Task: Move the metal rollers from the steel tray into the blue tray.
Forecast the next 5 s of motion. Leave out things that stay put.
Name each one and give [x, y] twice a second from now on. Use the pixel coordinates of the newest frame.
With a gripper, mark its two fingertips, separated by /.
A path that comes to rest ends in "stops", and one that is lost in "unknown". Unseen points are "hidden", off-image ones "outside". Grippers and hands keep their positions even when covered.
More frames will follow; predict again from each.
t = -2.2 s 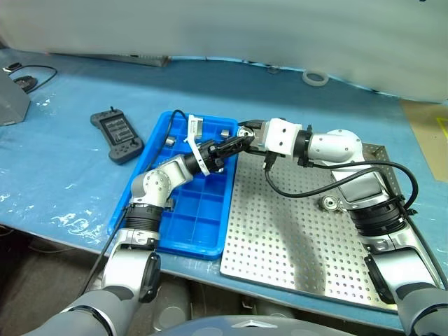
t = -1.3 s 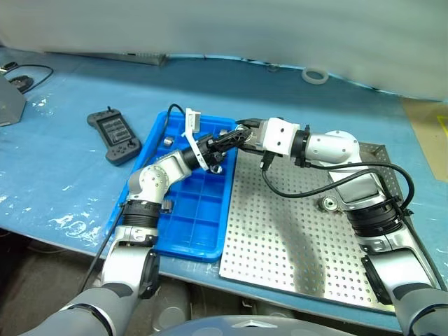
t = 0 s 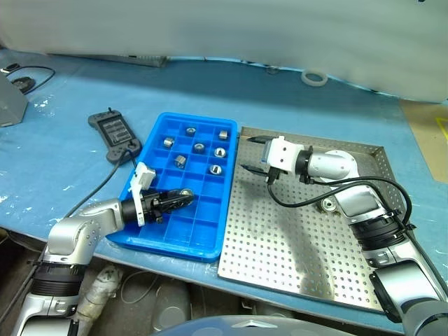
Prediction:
metal roller: [186, 195] [188, 201] [189, 206] [188, 209] [187, 206] stops
metal roller: [328, 204] [328, 205] [329, 205] [330, 206] [331, 206] [331, 206] [330, 206] [325, 204] [317, 199] [287, 162] [268, 148]
metal roller: hidden hidden [345, 207] [346, 208] [347, 209] [347, 210] [347, 210] [341, 208] [333, 202] [303, 163] [284, 147]
left gripper: [188, 191]/[194, 198] [191, 180]/[197, 186] [191, 147]/[197, 151] [209, 127]/[215, 129] [220, 132]/[226, 134] [217, 136]/[223, 138] [213, 141]/[219, 143] [213, 143]/[218, 145] [216, 143]/[222, 146] [240, 140]/[245, 142] [261, 144]/[266, 147]
right gripper: [241, 165]/[246, 139] [246, 165]/[252, 140] [274, 176]/[282, 152] [318, 192]/[329, 169] [340, 185]/[355, 164] [346, 190]/[360, 168] [343, 209]/[354, 187] [337, 213]/[346, 193] [326, 206]/[334, 193] [299, 169]/[304, 154] [282, 154]/[284, 137]

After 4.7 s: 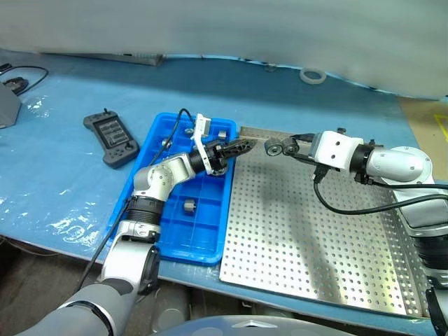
metal roller: [274, 147] [265, 149] [260, 148] [261, 147] [259, 141] [194, 164] [148, 195] [153, 208] [165, 197] stops
metal roller: [290, 146] [281, 148] [277, 147] [277, 146] [275, 141] [274, 147] [266, 152] [262, 154] [262, 156] [262, 157] [242, 183]
left gripper: [251, 141]/[257, 141] [267, 146]/[272, 151] [263, 144]/[269, 150] [263, 142]/[269, 147] [261, 137]/[267, 140] [197, 159]/[202, 165] [151, 189]/[156, 197] [156, 202]/[162, 211] [167, 192]/[173, 200] [167, 188]/[176, 201] [168, 182]/[178, 194]
right gripper: [287, 153]/[290, 136] [278, 155]/[281, 138] [274, 154]/[276, 136] [274, 153]/[277, 136] [272, 147]/[274, 130] [271, 153]/[274, 137] [263, 159]/[265, 143] [259, 160]/[261, 145] [259, 162]/[262, 147] [259, 162]/[261, 147] [238, 190]/[241, 172]

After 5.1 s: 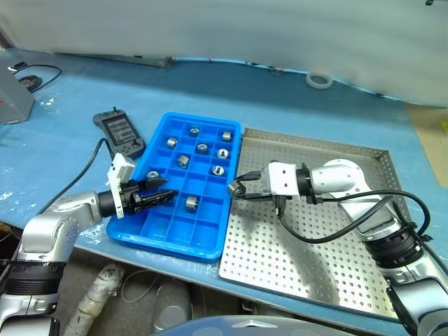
metal roller: [237, 189] [225, 197] [216, 200] [216, 204] [216, 208] [215, 211] [212, 210] stops
left gripper: [169, 180]/[178, 192] [169, 168]/[178, 181] [169, 162]/[180, 173] [180, 142]/[192, 148] [190, 121]/[205, 123] [201, 108]/[217, 107] [207, 97]/[223, 95] [211, 87]/[227, 85] [217, 90]/[233, 86] stops
right gripper: [233, 197]/[236, 178] [224, 204]/[223, 187] [216, 205]/[215, 188] [229, 173]/[236, 158] [242, 140]/[257, 128] [263, 113]/[287, 105] [287, 97]/[316, 91] [307, 84]/[342, 78] [327, 82]/[361, 78] [325, 78]/[360, 72] [322, 78]/[357, 72]

